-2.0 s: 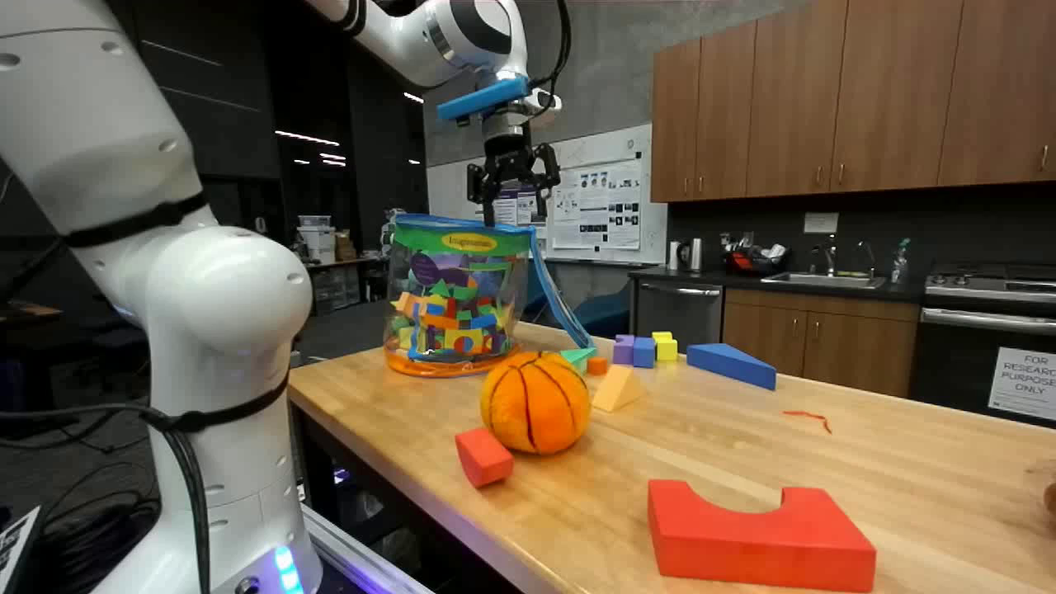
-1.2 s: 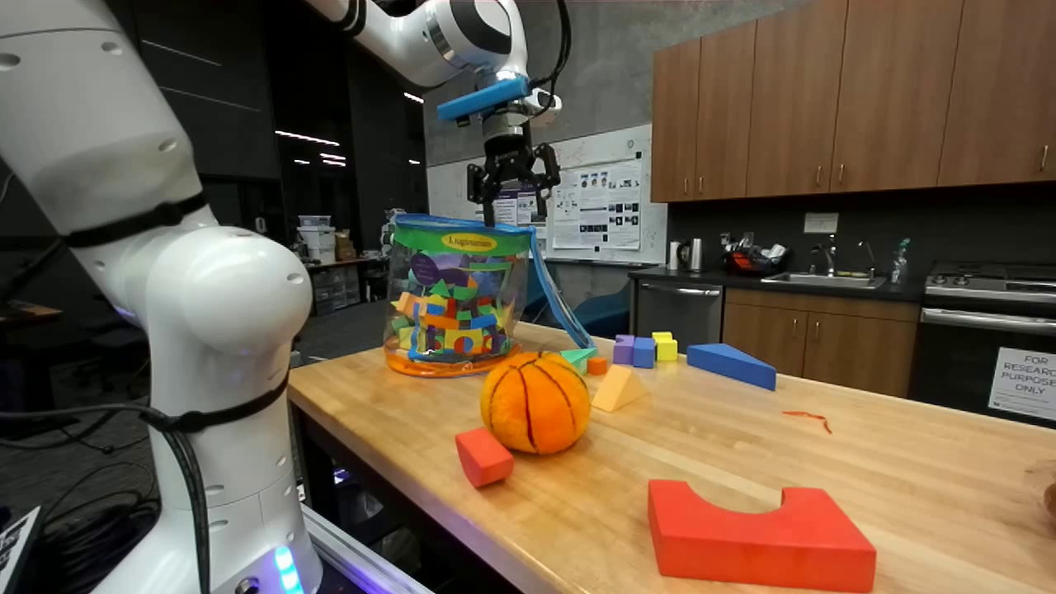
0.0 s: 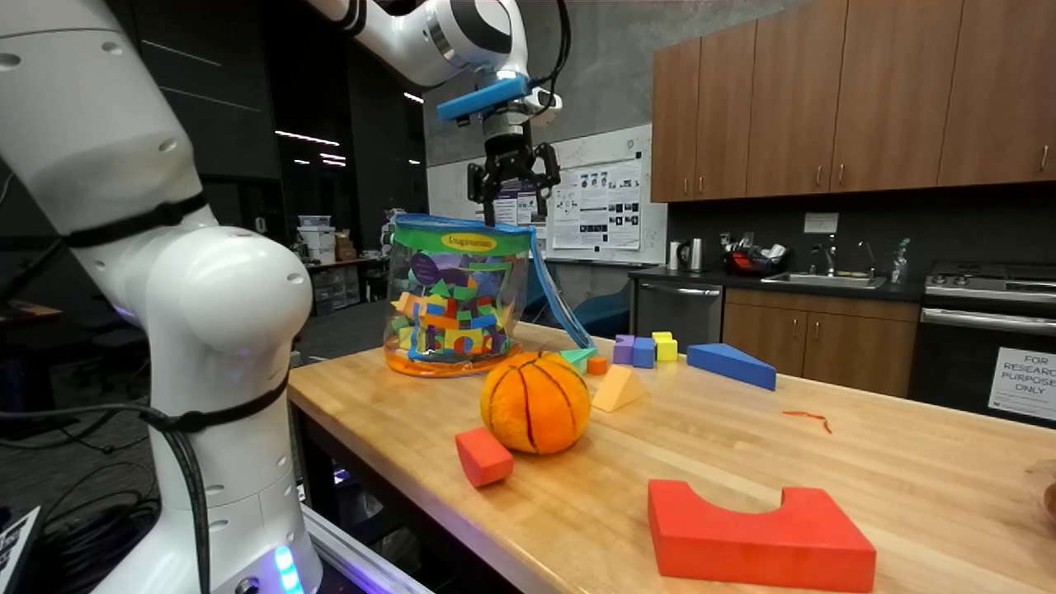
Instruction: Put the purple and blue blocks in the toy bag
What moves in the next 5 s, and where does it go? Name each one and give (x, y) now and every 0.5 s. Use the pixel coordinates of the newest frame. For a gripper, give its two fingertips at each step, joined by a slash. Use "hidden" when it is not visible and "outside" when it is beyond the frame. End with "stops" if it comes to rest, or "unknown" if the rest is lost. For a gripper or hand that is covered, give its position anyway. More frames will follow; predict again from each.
gripper: (541, 218)/(493, 228) (540, 211)/(497, 216) (563, 208)/(526, 212) (591, 225)/(557, 227) (597, 243)/(566, 244) (601, 248)/(571, 250) (602, 248)/(572, 250) (621, 260)/(590, 261) (642, 306)/(611, 304) (637, 333)/(607, 330) (640, 347)/(610, 343)

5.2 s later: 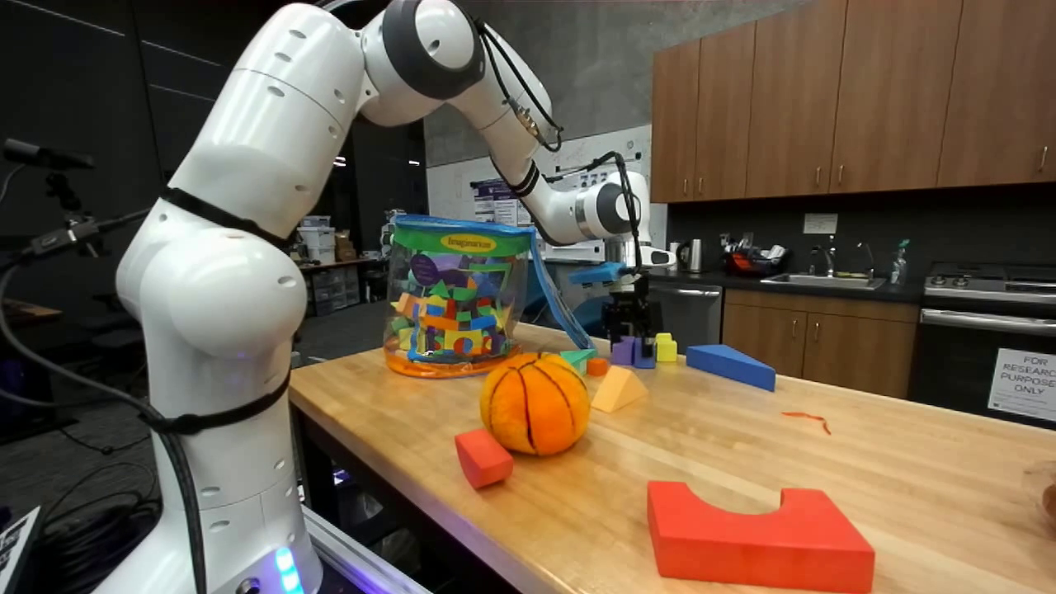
purple block: (624, 350) (629, 350) (634, 350) (646, 337) (668, 275) (660, 206) (613, 162) (567, 119) (545, 120) (536, 144) (545, 161)
blue cube block: (644, 353) (649, 352) (655, 352) (667, 336) (691, 270) (682, 198) (633, 153) (584, 108) (562, 108) (552, 132) (562, 151)
gripper: (645, 356)/(616, 351) (653, 358)/(624, 356) (655, 357)/(633, 356) (664, 350)/(641, 351) (699, 280)/(672, 289) (710, 177)/(680, 195) (658, 106)/(631, 129) (595, 85)/(571, 111) (556, 107)/(535, 133) (552, 130)/(532, 155) (573, 147)/(551, 172)

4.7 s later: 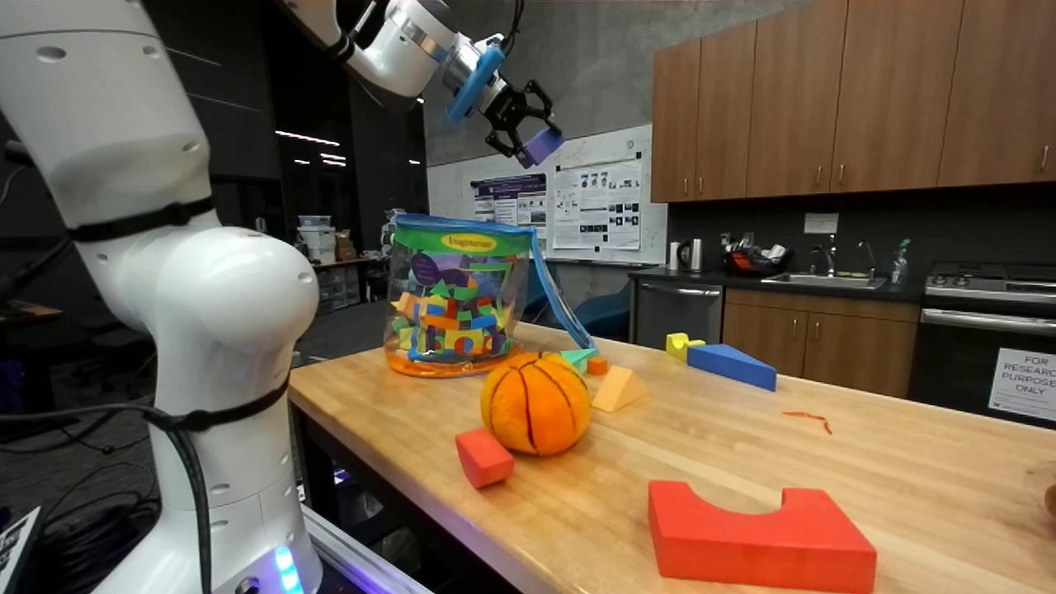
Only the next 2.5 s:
purple block: (533, 152) (543, 167) (510, 179) (472, 183) hidden hidden
blue cube block: (549, 140) (559, 157) (528, 172) (493, 177) hidden hidden
gripper: (560, 134)/(539, 159) (571, 156)/(548, 179) (539, 166)/(515, 186) (502, 175)/(478, 193) (487, 193)/(465, 208) (493, 192)/(465, 211)

